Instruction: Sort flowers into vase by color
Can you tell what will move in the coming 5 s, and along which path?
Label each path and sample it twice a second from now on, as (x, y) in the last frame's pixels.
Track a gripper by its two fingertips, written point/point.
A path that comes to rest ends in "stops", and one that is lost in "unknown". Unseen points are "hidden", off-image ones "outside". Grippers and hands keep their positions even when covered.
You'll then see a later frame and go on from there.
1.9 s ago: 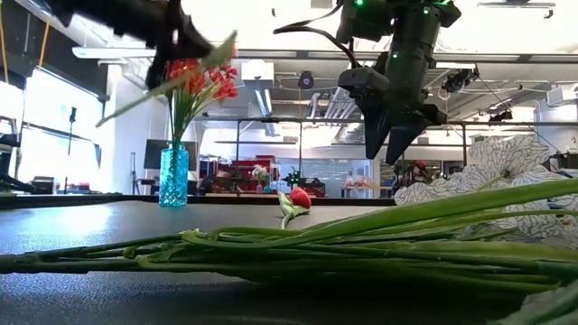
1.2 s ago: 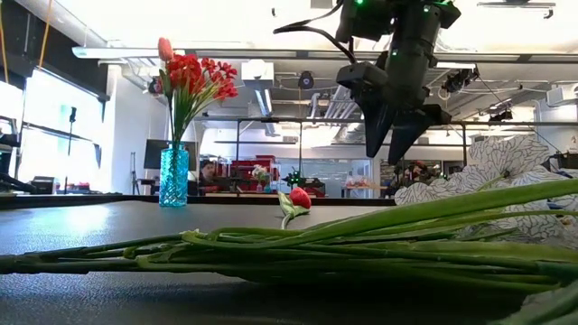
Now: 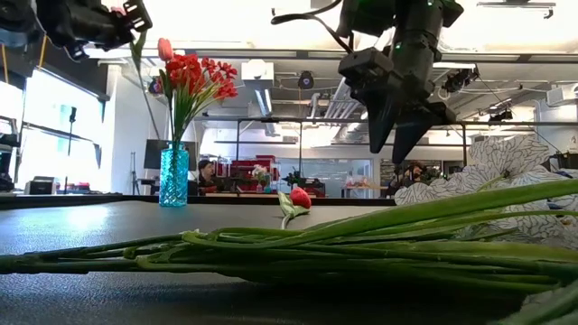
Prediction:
pink tulip: (140, 65) (146, 70) (146, 65) (157, 68) (166, 71) (168, 71) (171, 76) (175, 96) (181, 109) (176, 110) (175, 111)
pink tulip: (169, 101) (169, 101) (169, 101) (169, 101) (169, 101) (169, 101) (169, 102) (173, 106) (180, 106) stops
left gripper: (132, 32)/(128, 34) (138, 35)/(135, 37) (136, 31)/(133, 32) (150, 33)/(146, 35) (162, 35)/(158, 37) (166, 34)/(161, 35) (170, 37)/(165, 39) (174, 58)/(170, 59) (178, 68)/(172, 70) (172, 71)/(165, 72) (171, 76)/(161, 77)
right gripper: (374, 153)/(396, 163) (375, 152)/(397, 162) (374, 152)/(396, 162) (369, 151)/(392, 162) (365, 151)/(389, 162) (362, 150)/(386, 162) (359, 150)/(384, 162) (359, 150)/(384, 162) (359, 150)/(383, 161) (355, 149)/(380, 161) (352, 148)/(376, 160)

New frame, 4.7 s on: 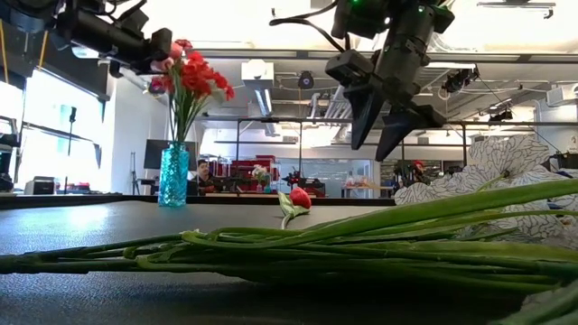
left gripper: (170, 72)/(163, 73) (171, 78)/(159, 79) (172, 84)/(156, 86) (168, 87)/(144, 88) (151, 102)/(110, 98) (147, 108)/(104, 105) (148, 107)/(99, 106) (163, 83)/(110, 96) (178, 66)/(115, 94) (180, 61)/(108, 95) (178, 51)/(99, 92)
right gripper: (354, 149)/(378, 161) (350, 147)/(374, 159) (347, 145)/(370, 158) (347, 145)/(370, 158) (340, 144)/(363, 158) (298, 141)/(322, 158) (280, 137)/(307, 158) (263, 119)/(288, 143) (292, 140)/(318, 159) (318, 175)/(348, 191) (321, 201)/(356, 217)

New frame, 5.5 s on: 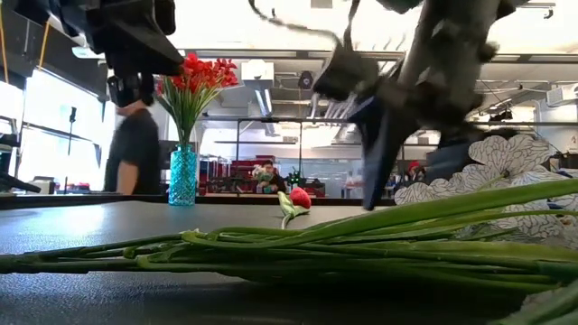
white flower bunch: (361, 248) (361, 248) (361, 248) (361, 248) (360, 235) (351, 167) (342, 99) hidden hidden hidden hidden
white flower bunch: (397, 221) (397, 221) (397, 221) (397, 221) (405, 219) (445, 207) (485, 196) (488, 195) (465, 202) (456, 204) (456, 204)
left gripper: (183, 69)/(122, 101) (197, 83)/(147, 111) (215, 103)/(171, 124) (244, 155)/(194, 152) (254, 213)/(235, 188) (271, 158)/(255, 142) (288, 103)/(276, 96) outside outside outside outside
right gripper: (368, 209)/(428, 215) (390, 169)/(437, 177) (416, 135)/(450, 141) (454, 129)/(473, 123) (462, 130)/(479, 123) (484, 111)/(504, 107) (505, 92)/(529, 91) outside outside outside outside

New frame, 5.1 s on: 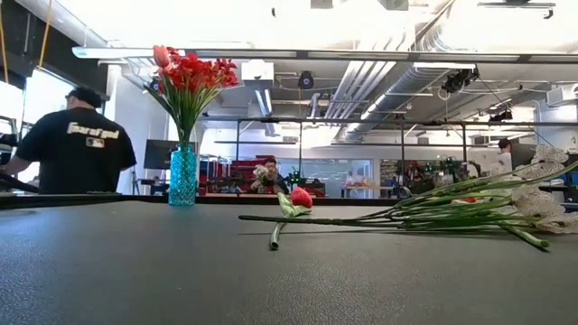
right gripper: outside outside outside outside outside (367, 4)/(394, 18) (359, 18)/(387, 36) (350, 19)/(379, 39) (329, 37)/(362, 57) (296, 109)/(333, 123) (275, 186)/(311, 193)

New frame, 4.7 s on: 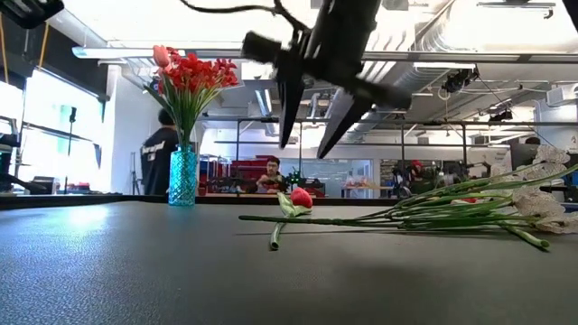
red tulip: (290, 212) (288, 212) (260, 183) (232, 153) (188, 37) (163, 7) (160, 5) (167, 7) hidden hidden hidden
right gripper: (282, 147)/(320, 158) (270, 212)/(304, 216) (245, 177)/(264, 179) (219, 142)/(224, 143) outside outside outside outside (189, 30)/(205, 42) (209, 53)/(228, 63) (211, 56)/(230, 67)

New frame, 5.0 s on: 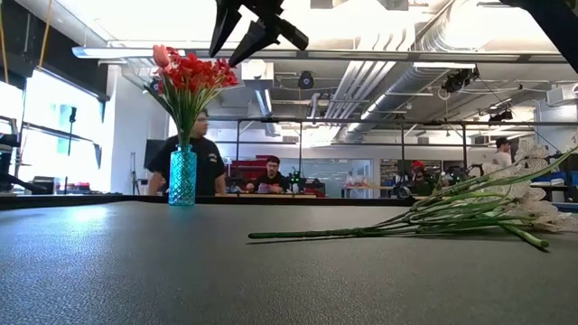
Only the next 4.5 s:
right gripper: (211, 56)/(230, 67) (214, 59)/(233, 69) (212, 60)/(232, 70) (224, 66)/(256, 81) (299, 80)/(340, 90) (304, 79)/(346, 87) (313, 71)/(358, 81) (337, 85)/(391, 94) (368, 142)/(435, 142) (400, 199)/(479, 190)

